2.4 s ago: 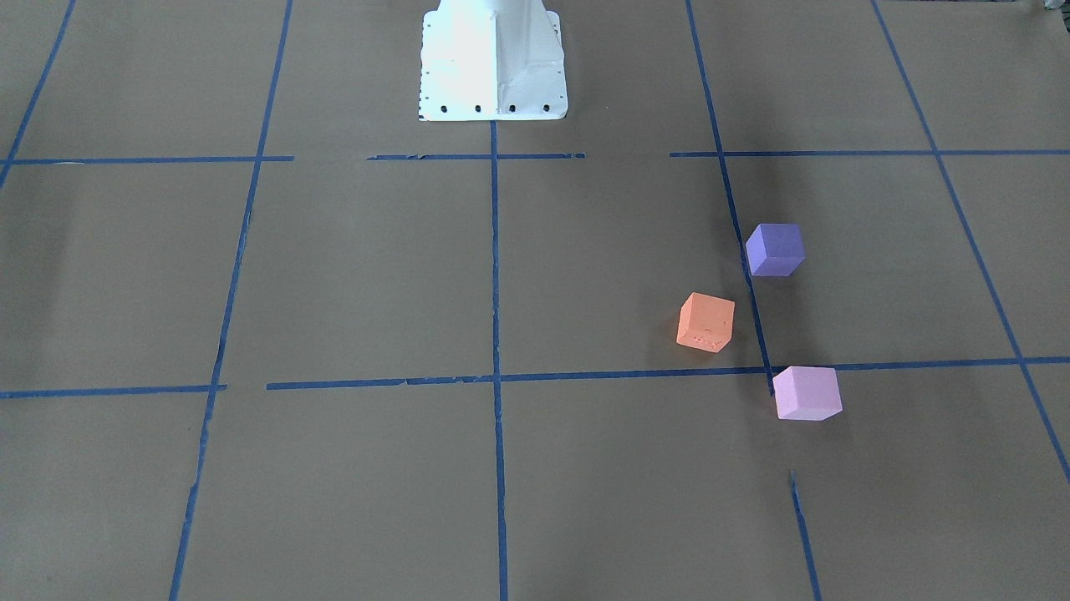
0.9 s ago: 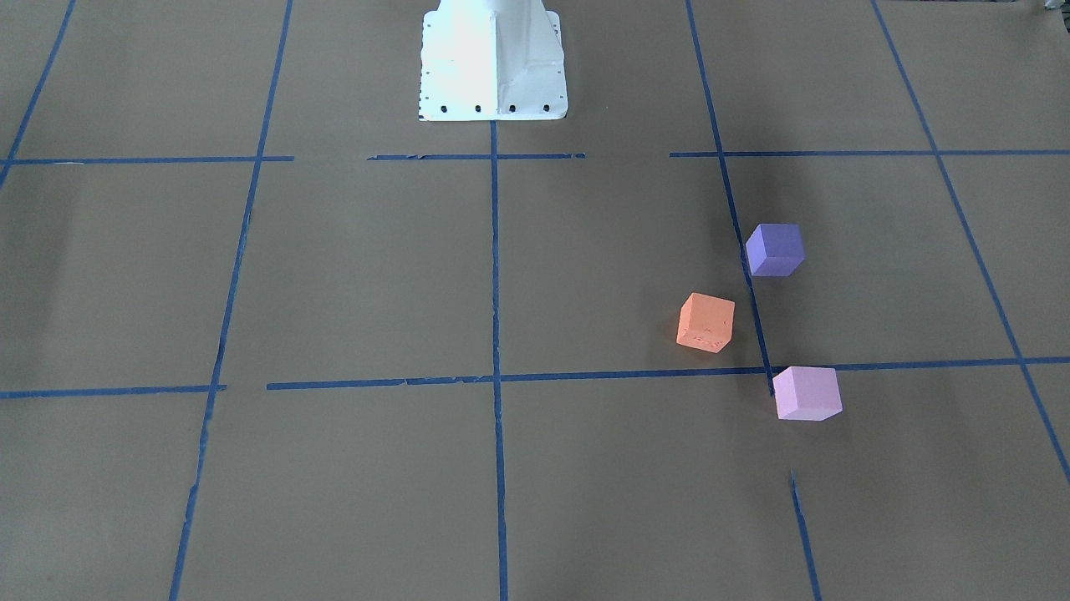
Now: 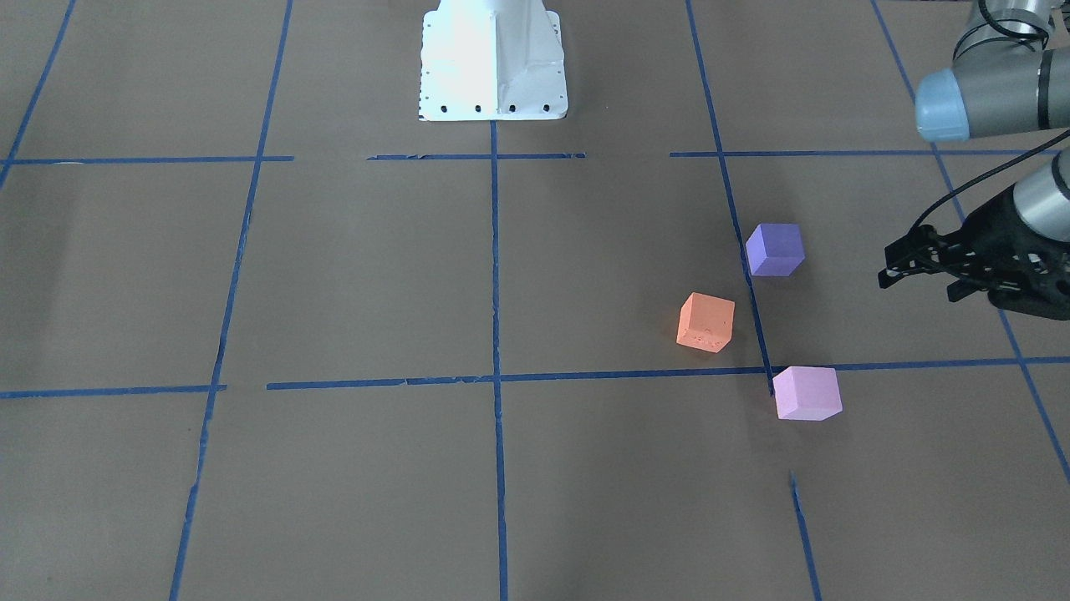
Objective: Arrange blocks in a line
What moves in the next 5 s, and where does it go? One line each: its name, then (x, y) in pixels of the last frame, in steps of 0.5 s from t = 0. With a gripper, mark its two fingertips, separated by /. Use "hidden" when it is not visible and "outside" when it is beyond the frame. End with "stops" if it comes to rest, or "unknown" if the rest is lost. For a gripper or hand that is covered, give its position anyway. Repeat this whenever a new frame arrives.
orange block: (706, 322) (706, 322) (706, 322) (706, 322) (706, 322) (702, 322) (699, 322) (740, 314) (780, 306) (806, 302) (807, 306)
robot's left gripper: (924, 299)/(861, 285) (813, 313)/(752, 294) (763, 321)/(705, 301) (743, 325)/(687, 307) (737, 323)/(682, 308) (730, 323)/(676, 309) (718, 322)/(673, 310) (720, 324)/(685, 315) (784, 311)/(745, 303) (826, 292)/(788, 286) (827, 295)/(790, 289)

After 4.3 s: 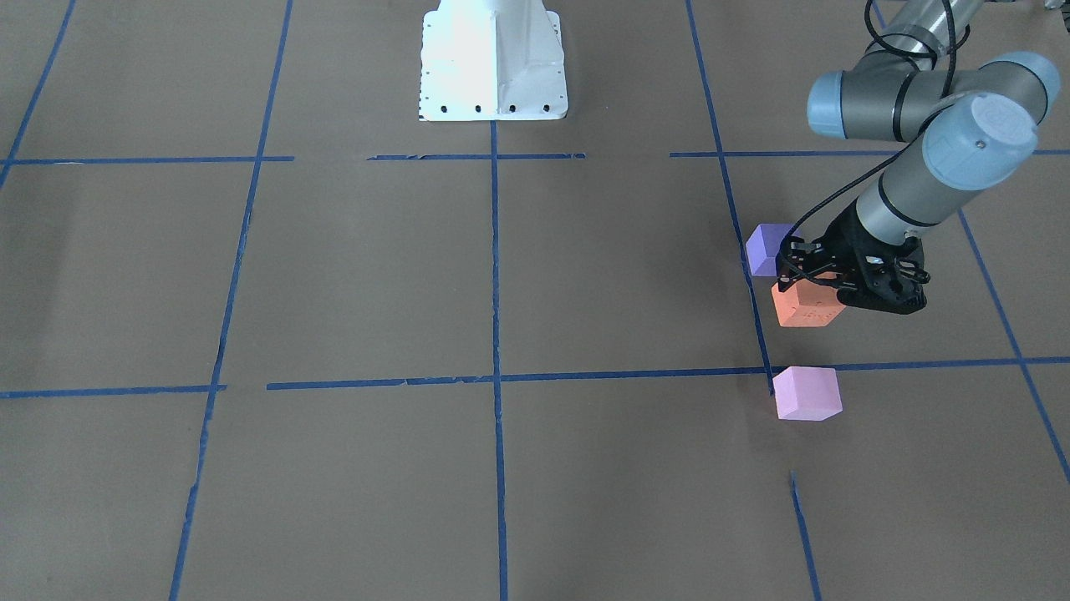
orange block: (806, 300) (807, 305) (808, 309) (807, 313) (800, 314) (794, 315) stops
robot's left gripper: (820, 294)/(782, 289) (827, 292)/(790, 286) (826, 299)/(790, 294) (821, 309)/(785, 304) (810, 312)/(776, 306) (805, 311)/(771, 305) (803, 311)/(769, 305) (815, 310)/(762, 301) (815, 305)/(761, 297) (843, 297)/(786, 291) (960, 296)/(894, 290)

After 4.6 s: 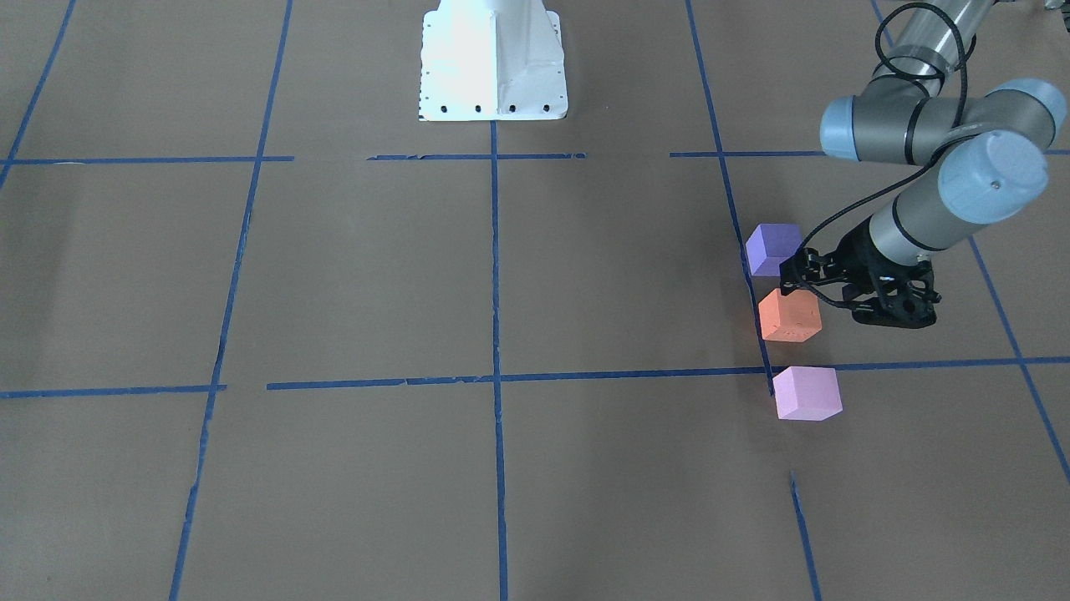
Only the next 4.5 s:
robot's left gripper: (855, 296)/(797, 290) (995, 294)/(927, 288) outside/(1055, 261) outside/(1068, 242) outside outside outside outside outside outside

